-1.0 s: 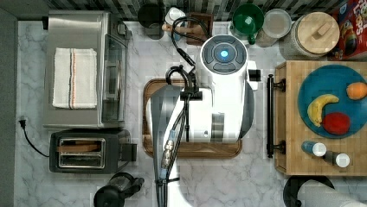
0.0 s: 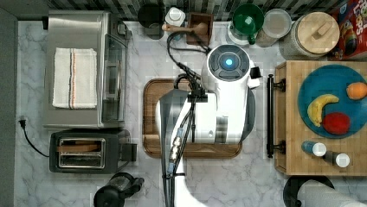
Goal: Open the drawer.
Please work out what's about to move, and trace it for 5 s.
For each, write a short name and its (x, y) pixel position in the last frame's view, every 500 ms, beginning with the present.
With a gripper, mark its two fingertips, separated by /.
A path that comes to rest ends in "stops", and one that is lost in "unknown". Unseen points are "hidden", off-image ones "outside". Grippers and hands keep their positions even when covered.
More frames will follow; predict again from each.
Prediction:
wooden drawer with black handle: (313, 117) (313, 117) (313, 117) (313, 117) (313, 117) (313, 117) (313, 117) (313, 117) (313, 117) (309, 117) (290, 117)
gripper: (227, 104)/(202, 90) (237, 115)/(211, 111) (258, 127)/(232, 124) (277, 114)/(250, 114) (286, 97)/(259, 100) (287, 98)/(260, 101) (282, 119)/(257, 121) (275, 121)/(251, 123) (275, 123)/(251, 123) (272, 124)/(249, 118) (252, 120)/(229, 116)

